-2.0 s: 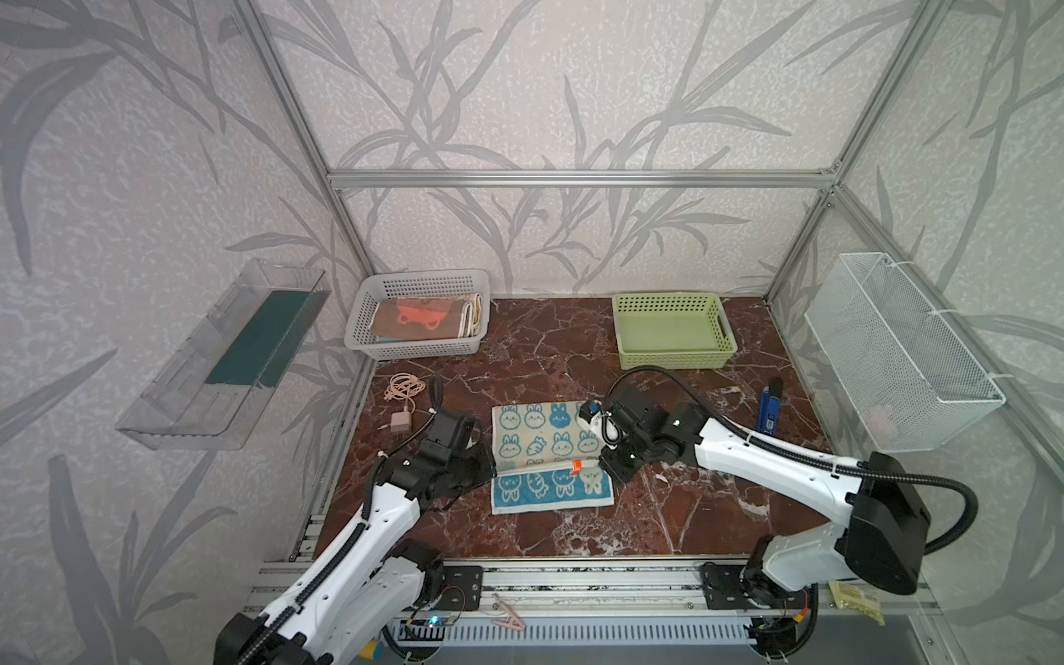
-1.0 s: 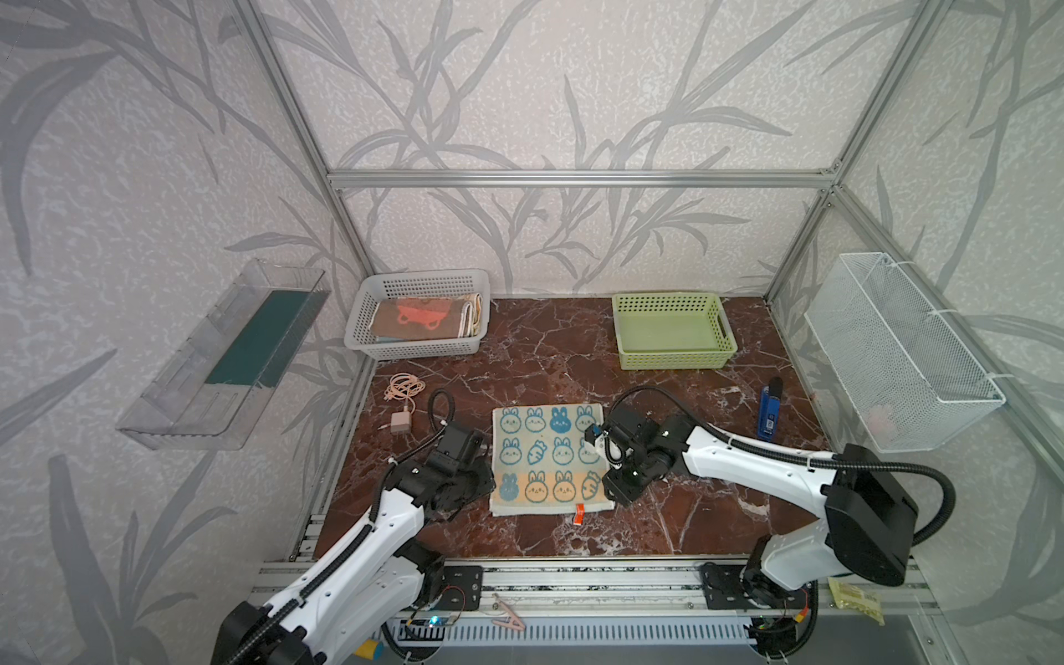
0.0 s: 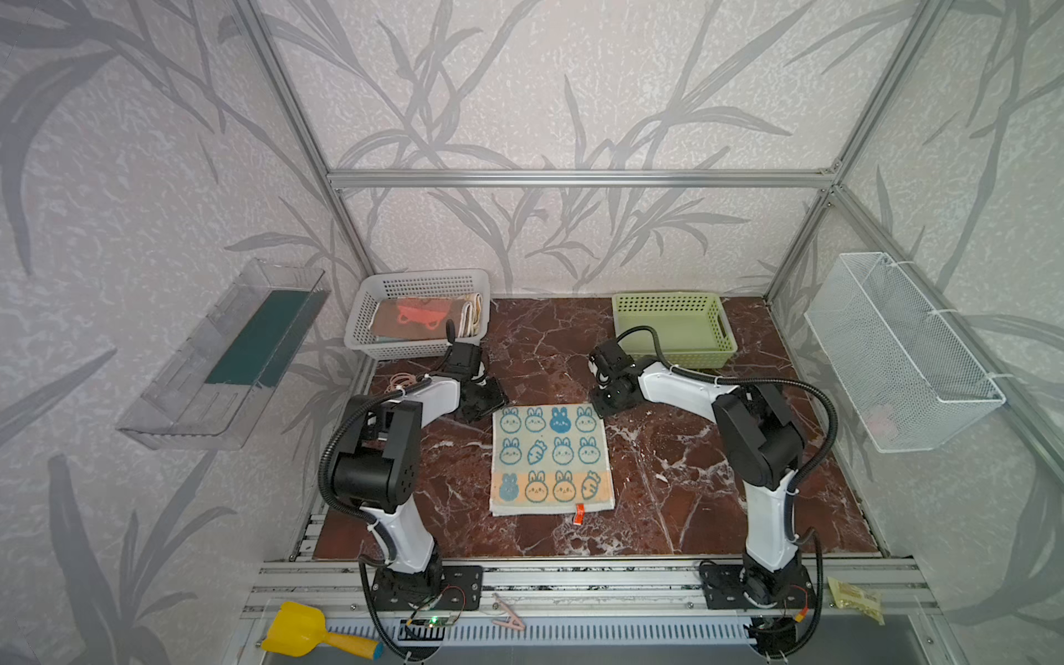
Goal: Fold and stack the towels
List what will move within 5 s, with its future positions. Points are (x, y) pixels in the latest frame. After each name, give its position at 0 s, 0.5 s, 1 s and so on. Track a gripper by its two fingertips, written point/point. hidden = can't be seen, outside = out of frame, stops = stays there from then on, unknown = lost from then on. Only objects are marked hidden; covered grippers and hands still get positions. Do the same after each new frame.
bunny-print towel: (550, 459) (550, 459) (555, 452) (555, 452) (555, 451) (555, 427) (555, 434) (555, 445) stops
robot's left gripper: (495, 409)/(509, 401) (502, 404)/(502, 404) (498, 389)/(498, 389) (493, 410)/(506, 403) (507, 405)/(508, 404) (505, 383)/(505, 383) (504, 395)/(504, 395) (504, 422)/(504, 422) (502, 412)/(502, 412) (503, 441)/(503, 441) (489, 448)/(499, 443)
robot's right gripper: (594, 409)/(609, 404) (590, 408)/(591, 408) (592, 395)/(592, 395) (591, 397)/(592, 397) (589, 397)/(589, 396) (599, 378)/(600, 378) (600, 390)/(600, 390) (602, 419)/(603, 418) (602, 415)/(602, 415) (609, 433)/(609, 433) (599, 450)/(610, 444)

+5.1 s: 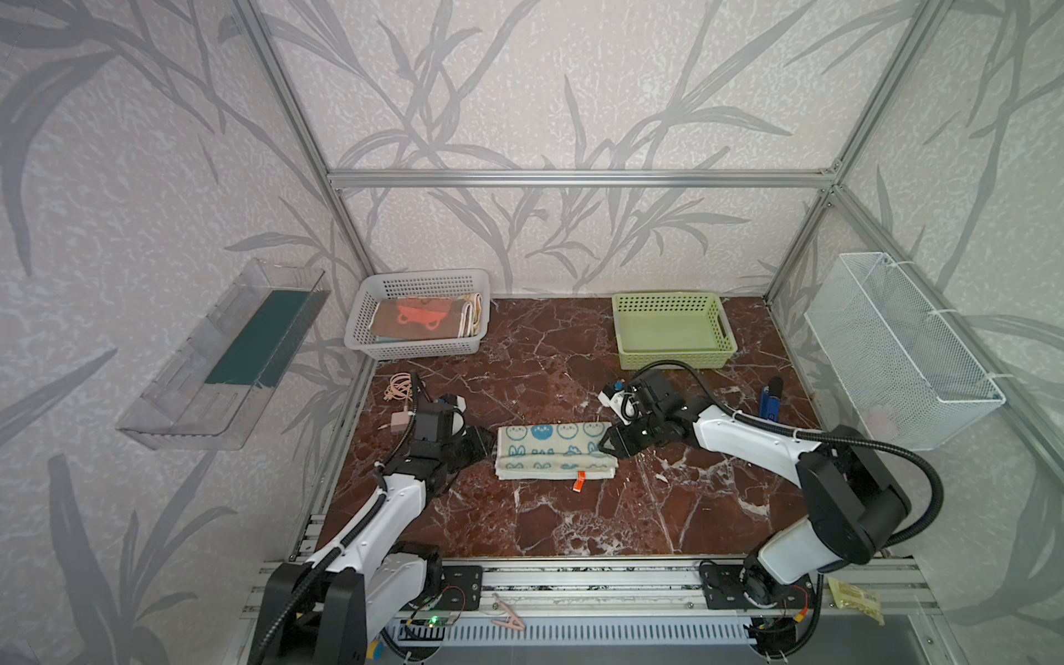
bunny-print towel: (555, 451) (555, 452) (555, 452) (557, 451) (546, 422) (510, 359) (477, 308) (460, 305) (440, 313) (426, 318) (426, 318)
robot's left gripper: (486, 442)/(496, 437) (489, 434)/(508, 426) (491, 456)/(513, 446) (510, 462)/(521, 454) (525, 418)/(525, 418) (509, 329)/(509, 329) (451, 280)/(451, 280) (417, 286)/(417, 286) (391, 298)/(391, 298) (374, 294)/(399, 299) (391, 266)/(419, 272)
robot's right gripper: (600, 448)/(610, 443) (585, 446)/(596, 440) (576, 478)/(587, 468) (578, 476)/(588, 467) (600, 444)/(612, 434) (621, 436)/(635, 428) (605, 410)/(619, 403) (595, 396)/(609, 389) (595, 400)/(609, 393) (596, 399)/(610, 392) (616, 377)/(633, 369)

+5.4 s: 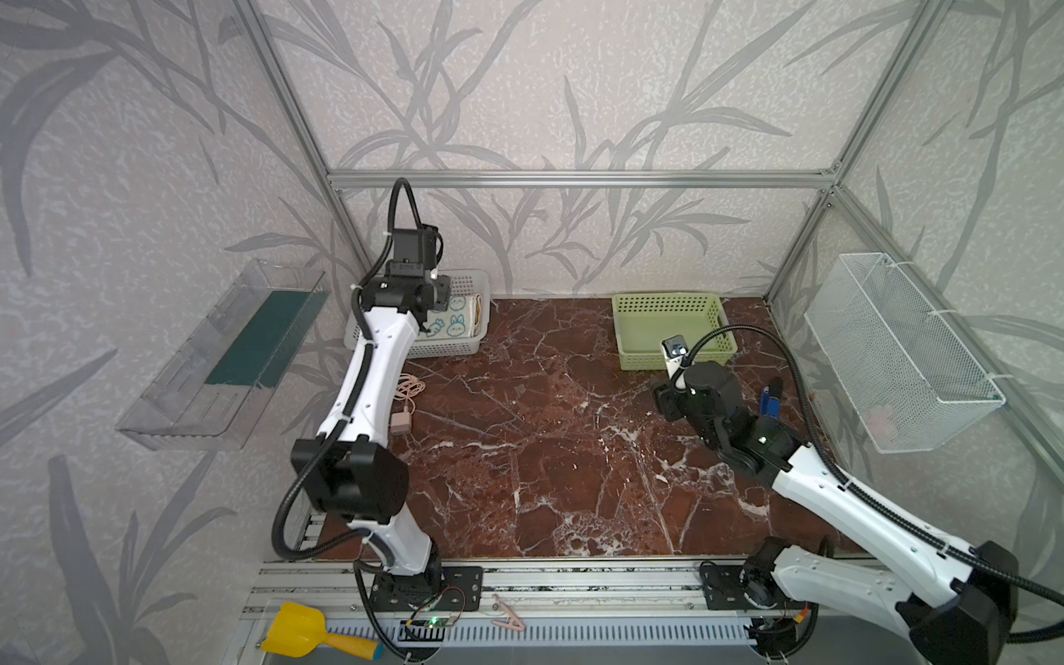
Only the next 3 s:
robot's left gripper: (404, 282)/(437, 288) (408, 382)/(453, 383) (412, 407)/(453, 400) (416, 382)/(456, 376) stops
robot's right gripper: (654, 376)/(684, 364) (695, 396)/(742, 392) (702, 406)/(745, 408) (695, 390)/(736, 391) (689, 384)/(730, 383) stops

